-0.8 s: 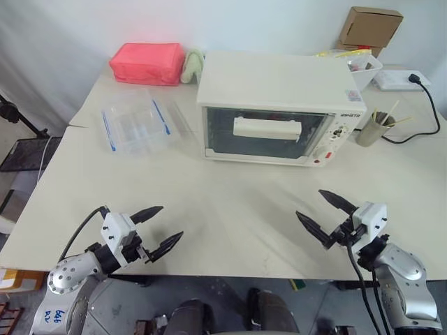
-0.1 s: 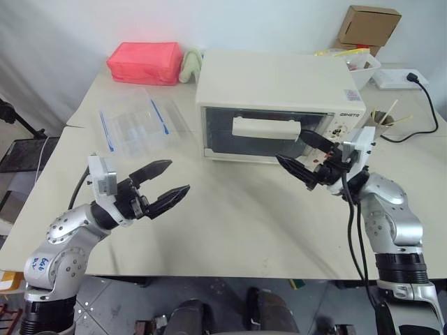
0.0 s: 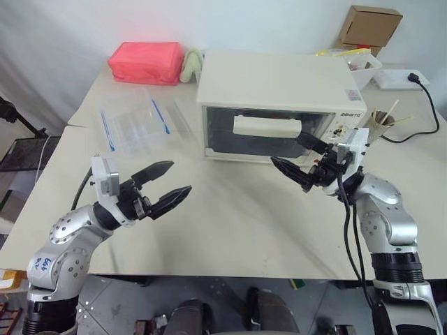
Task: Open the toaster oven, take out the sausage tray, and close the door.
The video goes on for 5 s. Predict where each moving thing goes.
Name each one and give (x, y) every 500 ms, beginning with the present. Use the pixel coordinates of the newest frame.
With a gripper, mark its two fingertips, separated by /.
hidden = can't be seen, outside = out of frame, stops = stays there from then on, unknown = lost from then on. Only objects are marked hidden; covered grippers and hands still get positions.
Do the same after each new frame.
glass oven door with white handle: (263, 133) (265, 150) (266, 165) (262, 181) (258, 187) (255, 186) (253, 187) (251, 185) (252, 183) stops
metal baking tray: (260, 120) (260, 120) (264, 120) (263, 120) (260, 120) (258, 119) (255, 119) (254, 122) (257, 135) (264, 156) (261, 164)
red sausage: (271, 119) (271, 119) (275, 119) (274, 119) (271, 119) (268, 118) (266, 118) (267, 120) (274, 136) (285, 160) (283, 165)
left gripper: (174, 162)/(192, 186) (177, 134)/(189, 144) (213, 142)/(216, 148) (226, 169)/(226, 172) (209, 182)/(217, 192) (192, 168)/(211, 188) (200, 155)/(219, 175) (205, 133)/(223, 152) (208, 117)/(224, 135) (207, 134)/(217, 145) (212, 157)/(212, 161)
right gripper: (292, 134)/(270, 157) (286, 168)/(267, 199) (295, 184)/(276, 216) (340, 196)/(313, 225) (318, 166)/(287, 195) (261, 130)/(244, 155) (245, 124)/(239, 134) (236, 125)/(236, 129) (238, 144)/(239, 149) (247, 172)/(249, 179) (246, 182)/(249, 189)

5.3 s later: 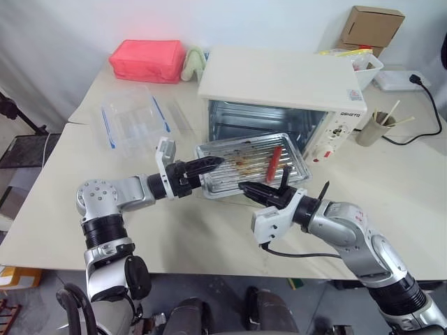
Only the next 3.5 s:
glass oven door with white handle: (255, 184) (255, 184) (253, 184) (251, 184) (253, 175) (261, 157) (271, 143) (284, 134)
metal baking tray: (252, 165) (251, 163) (214, 178) (169, 188) (141, 188) (157, 193) (210, 203) (258, 209)
red sausage: (274, 164) (273, 162) (234, 176) (185, 181) (151, 177) (172, 186) (232, 209) (284, 228)
left gripper: (225, 159)/(221, 164) (222, 165)/(219, 171) (186, 182)/(183, 187) (145, 198)/(144, 203) (121, 204)/(122, 209) (136, 205)/(138, 210) (186, 205)/(185, 209) (231, 202)/(228, 205)
right gripper: (238, 184)/(242, 191) (236, 185)/(240, 192) (267, 196)/(269, 204) (297, 208)/(296, 214) (304, 198)/(304, 201) (309, 179)/(305, 188) (324, 198)/(313, 222) (338, 214)/(321, 248)

